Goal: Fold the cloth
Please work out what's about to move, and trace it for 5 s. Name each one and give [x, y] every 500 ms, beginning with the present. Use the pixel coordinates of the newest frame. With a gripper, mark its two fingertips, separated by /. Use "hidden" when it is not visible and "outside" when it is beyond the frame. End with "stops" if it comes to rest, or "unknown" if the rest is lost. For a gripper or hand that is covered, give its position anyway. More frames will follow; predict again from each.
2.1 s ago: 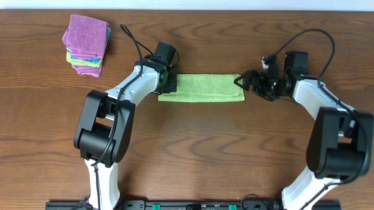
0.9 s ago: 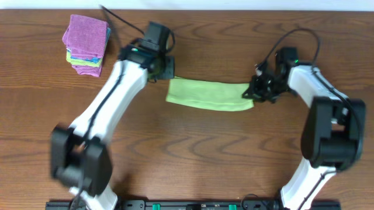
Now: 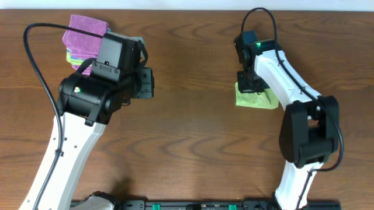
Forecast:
green cloth: [257, 95] [259, 94] [266, 93] [262, 93] [259, 93] [258, 92] [258, 92] [258, 92] [258, 92] [258, 92] [254, 93]
robot's left gripper: [143, 79]/[144, 79] [143, 78]/[144, 78] [144, 78]/[144, 78] [144, 76]/[145, 76] [144, 76]/[145, 76] [144, 76]/[145, 76] [141, 69]/[153, 69] [188, 75]/[205, 76] [218, 87]/[234, 88] [225, 89]/[241, 88] [232, 98]/[249, 96]
robot's right gripper: [256, 90]/[256, 90] [276, 88]/[276, 88] [295, 77]/[295, 77] [285, 85]/[285, 85] [257, 84]/[257, 84] [248, 93]/[249, 93] [223, 92]/[239, 91] [270, 75]/[271, 75] [283, 85]/[283, 85] [279, 87]/[279, 87] [274, 89]/[274, 89]

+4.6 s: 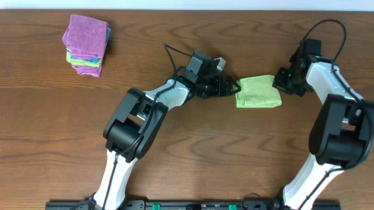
green cloth: [258, 92] [253, 93] [249, 94] [192, 42] [141, 2] [114, 9] [87, 16] [87, 22] [87, 30] stops
robot's left gripper: [225, 91]/[241, 89] [232, 99]/[249, 96] [236, 102]/[237, 102] [224, 56]/[225, 56] outside [82, 3]/[82, 3] [86, 17]/[86, 16] [82, 30]/[82, 30] [73, 52]/[83, 34] [64, 63]/[74, 42] [33, 69]/[49, 46]
robot's right gripper: [278, 88]/[278, 88] [272, 89]/[272, 89] [263, 89]/[263, 89] [272, 92]/[272, 92] [276, 91]/[276, 91] [268, 89]/[268, 89] [267, 89]/[267, 89] [267, 90]/[267, 90] [266, 90]/[266, 90] [266, 91]/[266, 91] [271, 85]/[271, 85]

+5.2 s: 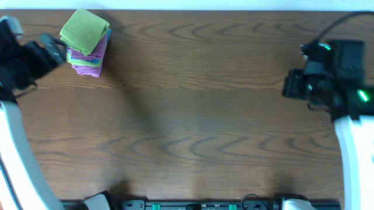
robot's left gripper: [41, 64]/[69, 47] [94, 117]/[131, 127] [101, 131]/[135, 137] [89, 130]/[125, 133] [91, 124]/[124, 131] [103, 128]/[133, 136] stops
robot's right gripper: [286, 81]/[286, 81] [301, 142]/[301, 142] [276, 152]/[314, 149] [276, 152]/[314, 149] [276, 152]/[314, 149] [276, 152]/[314, 149] [276, 152]/[314, 149] [276, 152]/[314, 149] [276, 152]/[314, 149] [275, 140]/[312, 138] [262, 145]/[293, 143]

